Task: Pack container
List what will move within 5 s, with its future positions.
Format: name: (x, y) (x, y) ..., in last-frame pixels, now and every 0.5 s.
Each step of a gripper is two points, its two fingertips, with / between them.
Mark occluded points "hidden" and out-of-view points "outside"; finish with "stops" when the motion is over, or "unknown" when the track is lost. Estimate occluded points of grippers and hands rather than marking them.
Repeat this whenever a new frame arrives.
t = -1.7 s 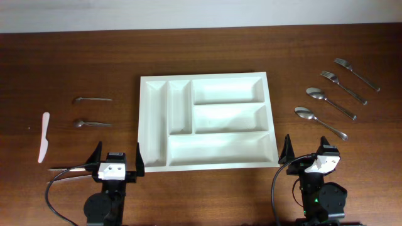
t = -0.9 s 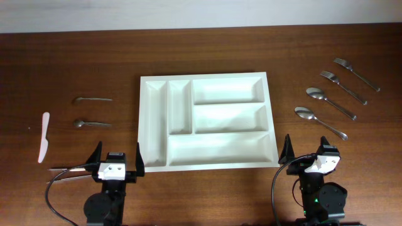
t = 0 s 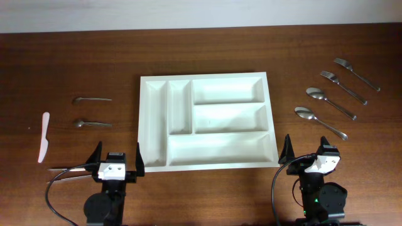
robot's right gripper: (288, 136)/(321, 138) (288, 136)/(321, 138) (288, 136)/(321, 138) (288, 136)/(321, 138) (288, 136)/(321, 138) (288, 136)/(321, 138) (280, 138)/(311, 136) (278, 138)/(309, 138) (291, 138)/(326, 140) (296, 155)/(334, 154) (292, 158)/(329, 156)

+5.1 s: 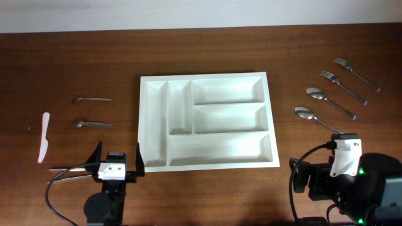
robot's right gripper: (291, 161)/(328, 160) (296, 133)/(335, 131) (296, 130)/(335, 128) (306, 139)/(349, 140) (315, 129)/(359, 123) (307, 124)/(345, 108) (320, 116)/(353, 103) (318, 113)/(345, 101) (312, 126)/(334, 110) (311, 121)/(330, 103) (308, 126)/(327, 108)

